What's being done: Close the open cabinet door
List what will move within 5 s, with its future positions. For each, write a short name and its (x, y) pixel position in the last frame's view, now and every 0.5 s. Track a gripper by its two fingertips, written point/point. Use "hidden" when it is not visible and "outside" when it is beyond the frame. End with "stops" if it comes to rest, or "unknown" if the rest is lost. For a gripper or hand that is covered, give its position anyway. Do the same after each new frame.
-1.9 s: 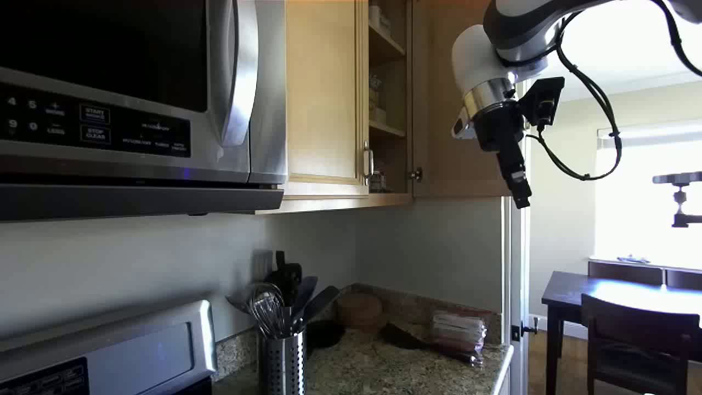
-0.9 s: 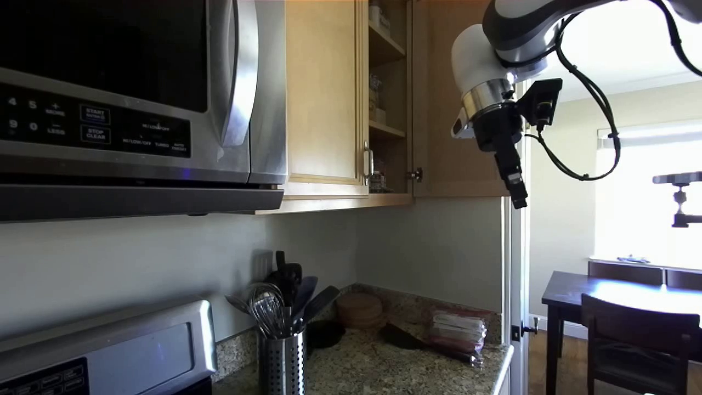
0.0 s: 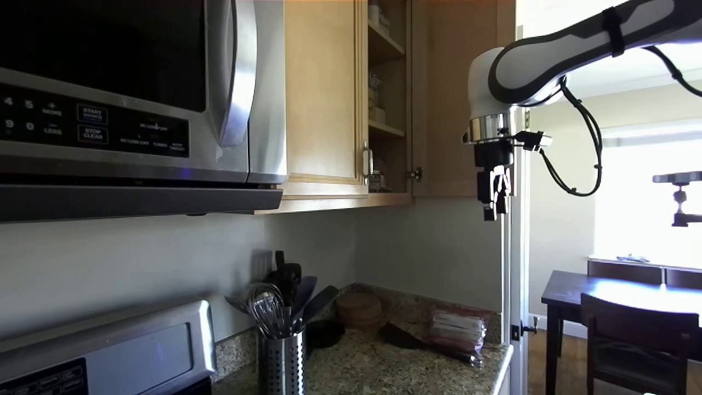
gripper: (500, 214)/(490, 220) (499, 214)/(489, 221) (497, 209)/(484, 214) (513, 204)/(497, 206) (518, 190)/(499, 194) (536, 177)/(513, 183) (537, 180)/(513, 183) (525, 175)/(504, 178) (524, 173)/(504, 176) (522, 178)/(502, 181) (509, 181)/(491, 185)

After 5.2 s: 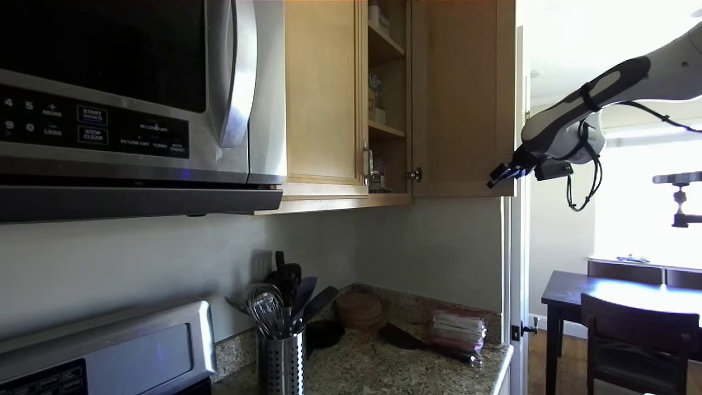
wooden cabinet door: (465, 98) (461, 98) (451, 98) (435, 98) (425, 98) (415, 98) (411, 98) (408, 98) (405, 98) (401, 98) (397, 98)
gripper: (508, 183)/(490, 186) (505, 185)/(487, 191) (486, 184)/(469, 190) (453, 186)/(438, 188) (451, 193)/(437, 194) (463, 206)/(451, 208) (452, 199)/(447, 198) (432, 180)/(431, 179) (413, 170)/(412, 169) (398, 165)/(397, 164) (387, 165)/(385, 164)

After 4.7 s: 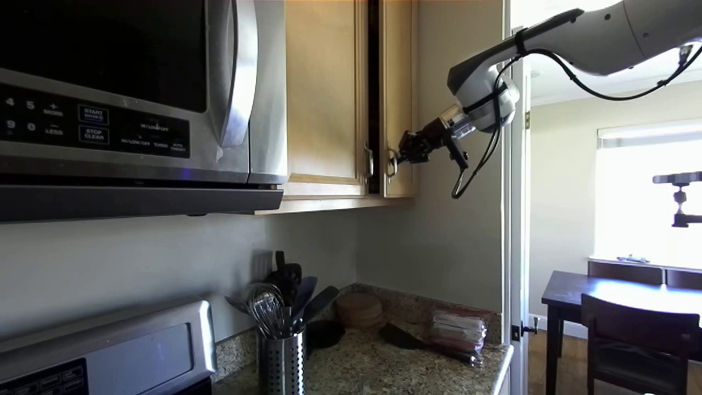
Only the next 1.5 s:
gripper: (393, 165)/(392, 164) (381, 166)/(380, 165) (385, 175)/(382, 172) (435, 199)/(423, 198)

